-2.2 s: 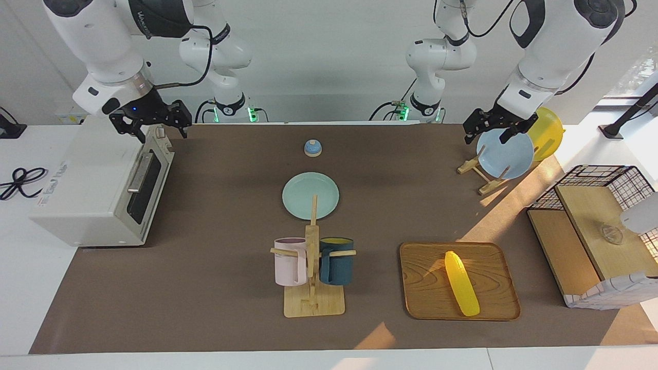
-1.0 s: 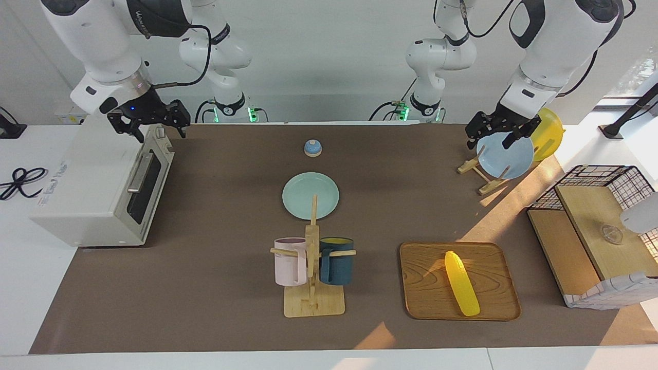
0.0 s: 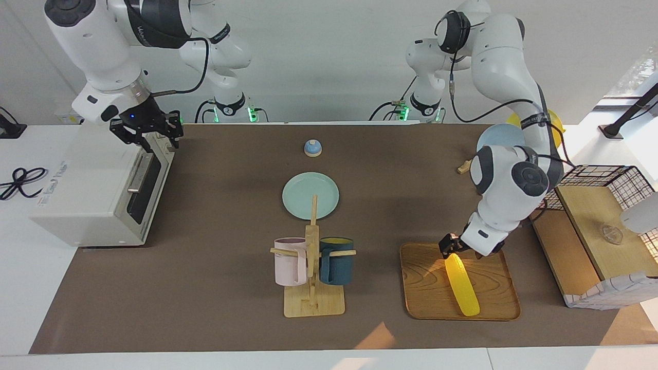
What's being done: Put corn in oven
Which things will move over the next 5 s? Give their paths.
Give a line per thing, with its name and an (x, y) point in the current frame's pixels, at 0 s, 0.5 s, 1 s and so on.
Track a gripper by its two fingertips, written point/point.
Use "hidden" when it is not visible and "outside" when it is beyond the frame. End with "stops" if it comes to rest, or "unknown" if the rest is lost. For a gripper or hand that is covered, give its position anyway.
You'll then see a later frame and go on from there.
yellow corn cob: (462, 283) (462, 283) (461, 282) (459, 272) (409, 226) (353, 186) (319, 183) (309, 194) stops
oven door with glass window: (147, 186) (147, 186) (147, 186) (147, 186) (148, 186) (150, 187) (164, 193) (179, 202) stops
robot's left gripper: (448, 257)/(478, 256) (449, 281)/(480, 281) (453, 287)/(476, 287) (450, 278)/(468, 279) (408, 204)/(427, 203) (341, 185)/(358, 185) (307, 182)/(323, 184) (300, 194)/(316, 195) (299, 195)/(318, 196) (319, 193)/(347, 194) (437, 200)/(469, 200)
robot's right gripper: (148, 150)/(176, 146) (161, 158)/(161, 158) (146, 172)/(146, 172) (144, 181)/(144, 180) (138, 179)/(139, 178) (145, 180)/(145, 180) (186, 192)/(187, 192) (204, 204)/(204, 204) (221, 202)/(221, 202) (217, 203)/(233, 201) (274, 195)/(304, 194)

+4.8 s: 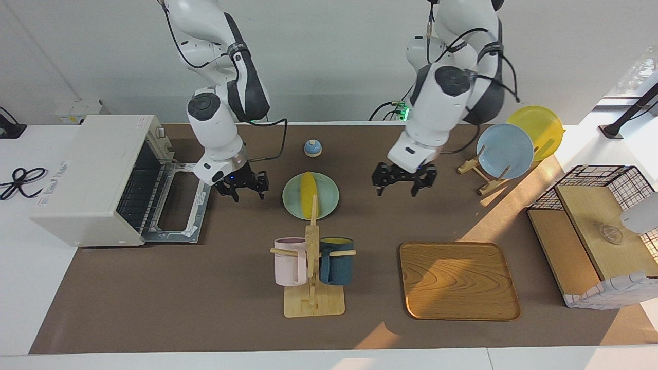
yellow corn cob: (308, 195) (308, 195) (308, 195) (308, 195) (255, 188) (180, 188) (146, 195) (143, 195) (145, 193) stops
light green plate: (311, 195) (311, 195) (311, 195) (306, 196) (260, 189) (183, 188) (148, 196) stops
robot's left gripper: (382, 195)/(413, 195) (470, 188)/(502, 187) (475, 145)/(508, 143) stops
robot's right gripper: (239, 201)/(262, 198) (326, 199)/(355, 201) (333, 202)/(355, 204) (334, 199)/(334, 199) (291, 190)/(291, 190) (203, 182)/(204, 182) (182, 188)/(182, 188) (169, 187)/(170, 187) (167, 186)/(179, 185) (207, 192)/(209, 192) (218, 206)/(218, 206)

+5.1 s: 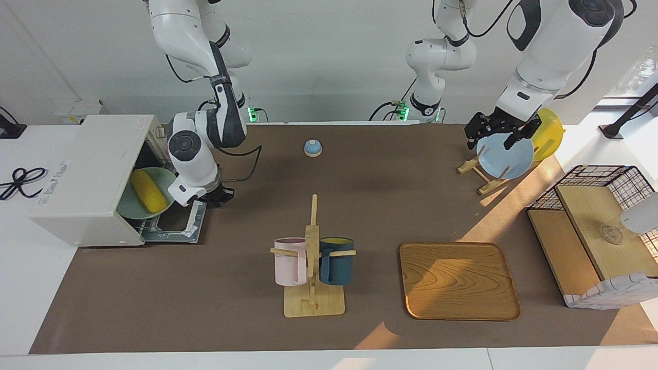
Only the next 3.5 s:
yellow corn cob: (148, 191) (148, 191) (141, 189) (132, 189) hidden hidden hidden hidden
light green plate: (146, 193) (146, 193) (140, 191) (129, 190) stops
oven door with glass window: (179, 202) (179, 202) (174, 198) (154, 188) (147, 186) stops
robot's right gripper: (218, 205)/(218, 205) (210, 204)/(210, 204) (202, 195)/(202, 195) (158, 174)/(158, 174) (144, 158)/(144, 158) (144, 138)/(154, 137) (133, 137)/(170, 133) (134, 139)/(171, 136)

